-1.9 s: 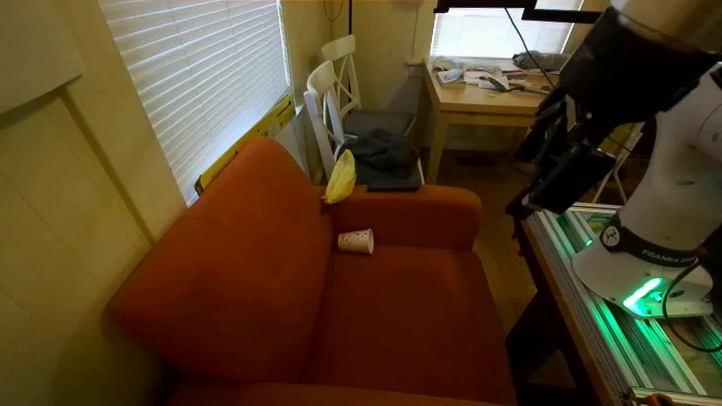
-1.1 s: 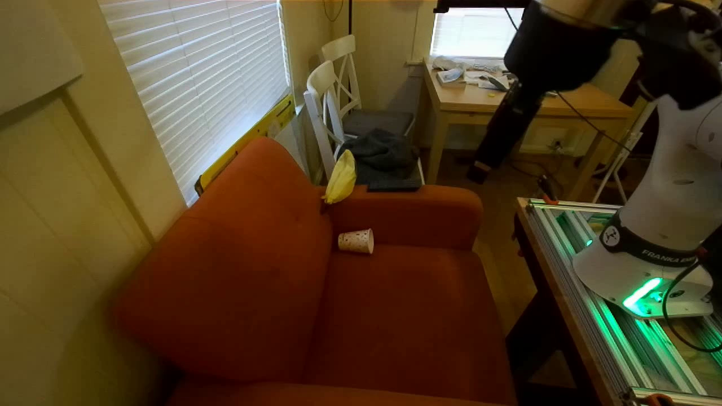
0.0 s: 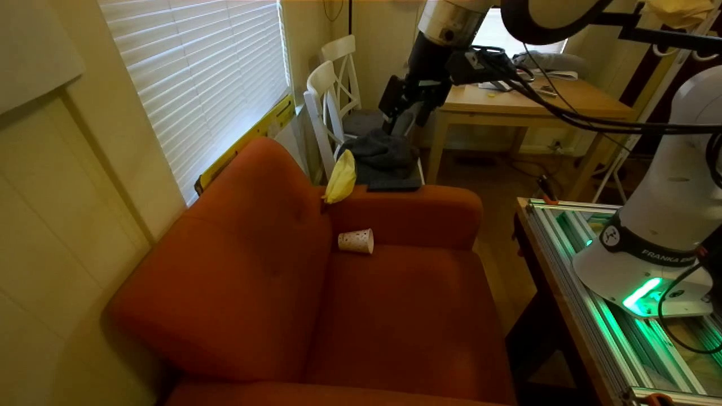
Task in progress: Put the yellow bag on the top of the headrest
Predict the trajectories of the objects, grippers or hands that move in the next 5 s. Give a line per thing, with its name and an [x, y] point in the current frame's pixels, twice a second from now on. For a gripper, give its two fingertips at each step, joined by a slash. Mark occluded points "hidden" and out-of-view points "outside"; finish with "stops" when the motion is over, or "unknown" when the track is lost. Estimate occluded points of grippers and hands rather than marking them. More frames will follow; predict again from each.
gripper: [416, 124]/[386, 131] [416, 125]/[386, 132] [410, 124]/[378, 128] [389, 126]/[359, 130] [378, 141]/[350, 144] [374, 153]/[347, 154] [372, 156]/[345, 155] [374, 163]/[348, 159] [367, 170]/[342, 165] [359, 176]/[341, 172] [351, 176]/[347, 175]

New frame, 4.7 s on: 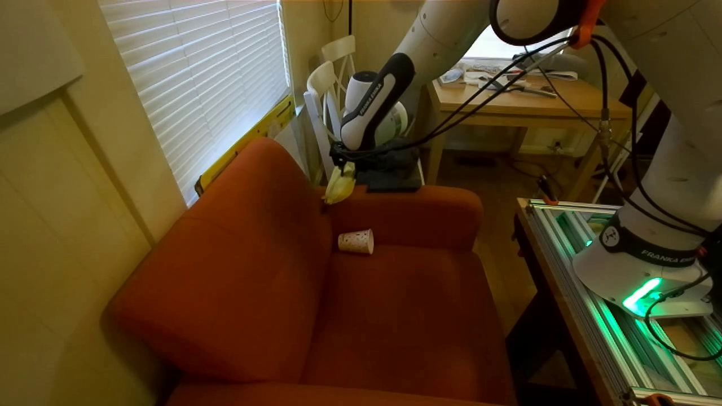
yellow plastic bag: [341, 180] [340, 180] [339, 180] [340, 181] [338, 181] [328, 178] [314, 175] [295, 175] [265, 174] [235, 173] [211, 182]
gripper: [356, 176]/[343, 174] [349, 175]/[348, 175] [347, 174]/[346, 174] [344, 169]/[343, 169] [342, 167]/[340, 167] [334, 160]/[332, 160] [319, 151]/[318, 151] [297, 152]/[295, 152] [263, 146]/[261, 146] [232, 145]/[230, 145] [204, 152]/[202, 152]

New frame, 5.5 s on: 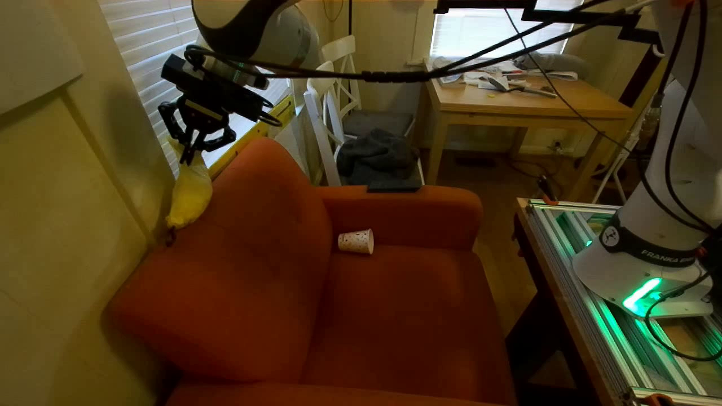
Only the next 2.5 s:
gripper: [188, 162]/[186, 162] [190, 165]/[174, 159] [202, 159]/[160, 141] [229, 146]/[181, 129] [264, 134]/[218, 129] [299, 133]/[263, 140]

